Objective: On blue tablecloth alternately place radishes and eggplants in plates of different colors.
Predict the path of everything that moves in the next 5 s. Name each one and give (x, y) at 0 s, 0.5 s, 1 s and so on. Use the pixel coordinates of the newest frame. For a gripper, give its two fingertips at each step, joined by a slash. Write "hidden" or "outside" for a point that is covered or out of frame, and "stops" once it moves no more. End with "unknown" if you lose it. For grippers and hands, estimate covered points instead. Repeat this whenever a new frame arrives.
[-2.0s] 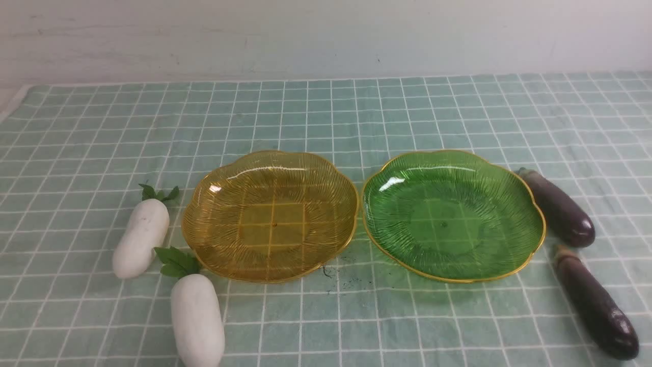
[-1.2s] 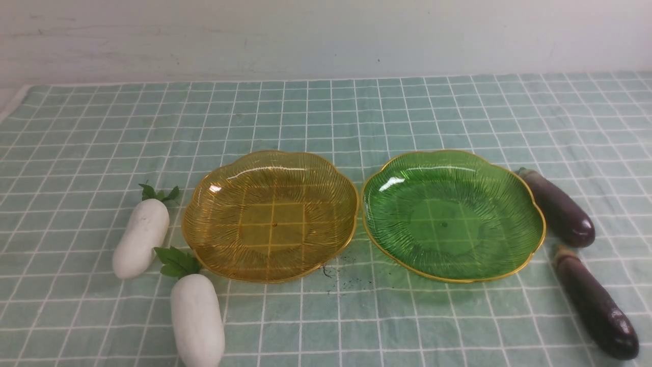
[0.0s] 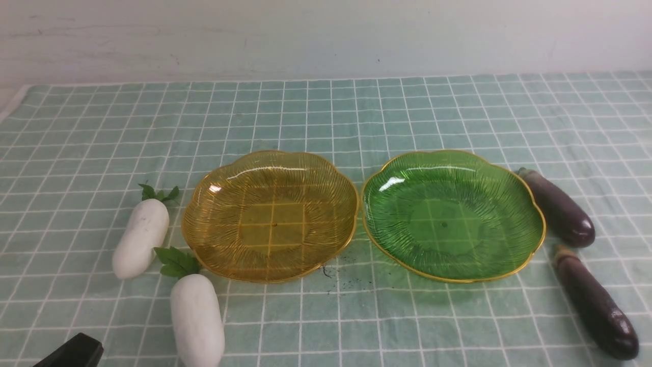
purple eggplant: (598, 304) (598, 304) (598, 304) (598, 304) (597, 269) (595, 226) (594, 183) (532, 197) (470, 210) (427, 220) (424, 221)
robot's left gripper: (84, 340)/(84, 340) (49, 291)/(49, 291) outside outside outside outside outside outside outside outside outside
robot's right gripper: outside outside (627, 320)/(627, 320) (626, 286)/(635, 287) (584, 323)/(630, 324) (593, 337)/(626, 337) (572, 215)/(605, 220) (491, 221)/(517, 220) (479, 226)/(521, 223) (541, 189)/(585, 184) (557, 232)/(599, 224)

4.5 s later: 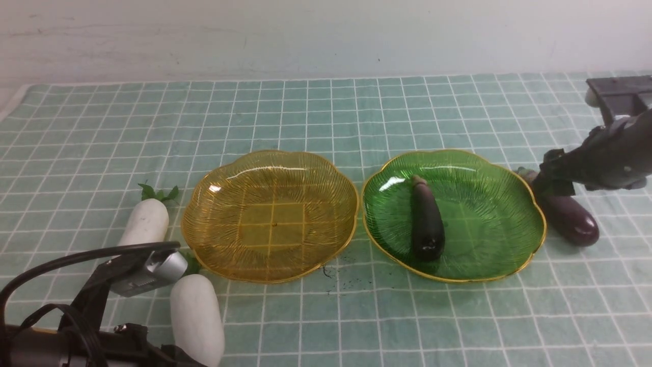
purple eggplant: (427, 220) (424, 221) (421, 221) (421, 221) (422, 221) (424, 222) (431, 226) (441, 232) stops
purple eggplant: (562, 209) (564, 210) (566, 211) (563, 169) (511, 190) (466, 229) (466, 240) (479, 252) stops
green translucent plate: (453, 216) (453, 216) (453, 216) (453, 216) (453, 216) (457, 219) (467, 225) (480, 233) stops
robot's left gripper: outside outside outside outside (214, 360)/(214, 360) (213, 360)/(213, 360) (209, 351)/(210, 350) (177, 308)/(202, 304) (135, 345)/(168, 333) (172, 335)/(202, 326) (163, 315)/(204, 304)
robot's right gripper: (541, 189)/(585, 184) (557, 232)/(599, 224) (564, 244)/(591, 240) (589, 203)/(620, 197) (489, 247)/(513, 248) (472, 249)/(511, 250) (496, 286)/(529, 288) (589, 201)/(593, 201) outside outside outside

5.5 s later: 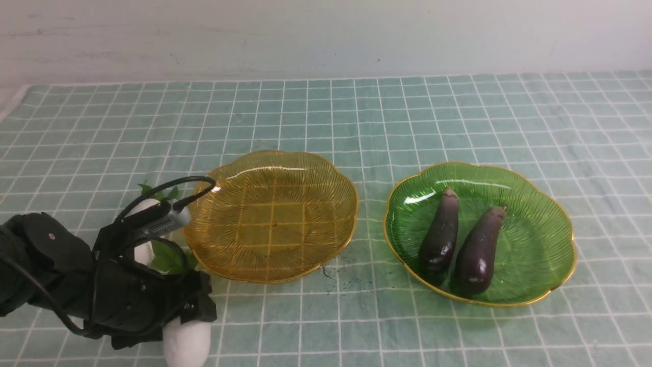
white radish with green leaves: (186, 316) (172, 325) (205, 277) (238, 229) (262, 206) (273, 221) (287, 230) (282, 230) stops
white radish with green leaves: (143, 236) (143, 236) (143, 236) (143, 236) (143, 236) (143, 236) (143, 236) (143, 236) (143, 236) (124, 225) (105, 214)
robot's left gripper: (173, 324)/(212, 309) (162, 336)/(196, 331) (130, 250)/(169, 246) (207, 207)/(240, 200) (275, 214)/(306, 218) (273, 219)/(313, 224) (201, 169)/(202, 170) (89, 277)/(90, 277) (115, 229)/(133, 227) (117, 257)/(151, 253) (96, 262)/(128, 262)

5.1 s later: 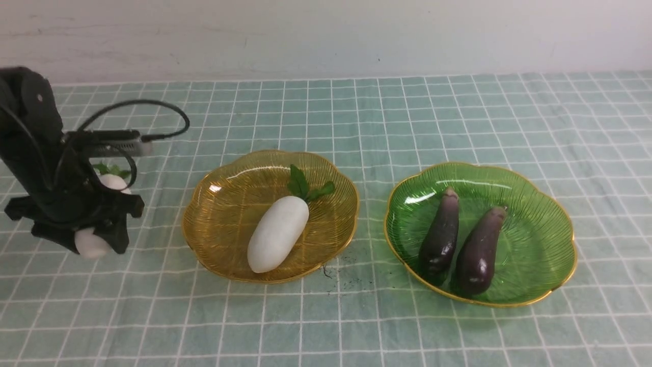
white radish with green leaves: (103, 213) (192, 181) (236, 211) (241, 219) stops
robot's left gripper: (89, 247)/(122, 247) (178, 216)/(205, 219) (204, 240)/(233, 243) (202, 238)/(235, 242) (202, 238)/(235, 242) (202, 238)/(235, 242) (213, 236)/(217, 237) (238, 154)/(238, 154) (237, 111)/(237, 111) (128, 222)/(128, 222) (99, 225)/(99, 225)

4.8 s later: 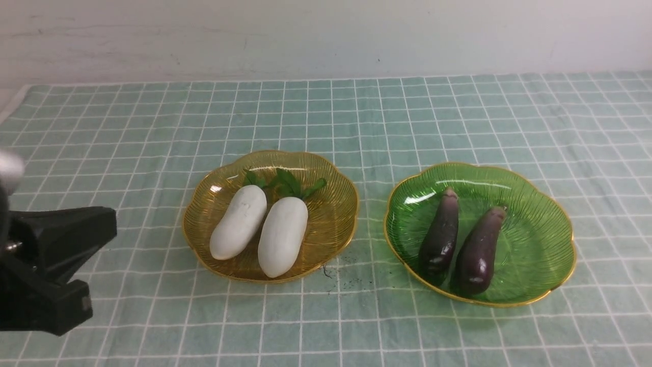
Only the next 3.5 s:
robot's left gripper: (115, 220)/(115, 220) (103, 240)/(103, 240) (106, 249)/(106, 249) (20, 321)/(20, 321) outside stops

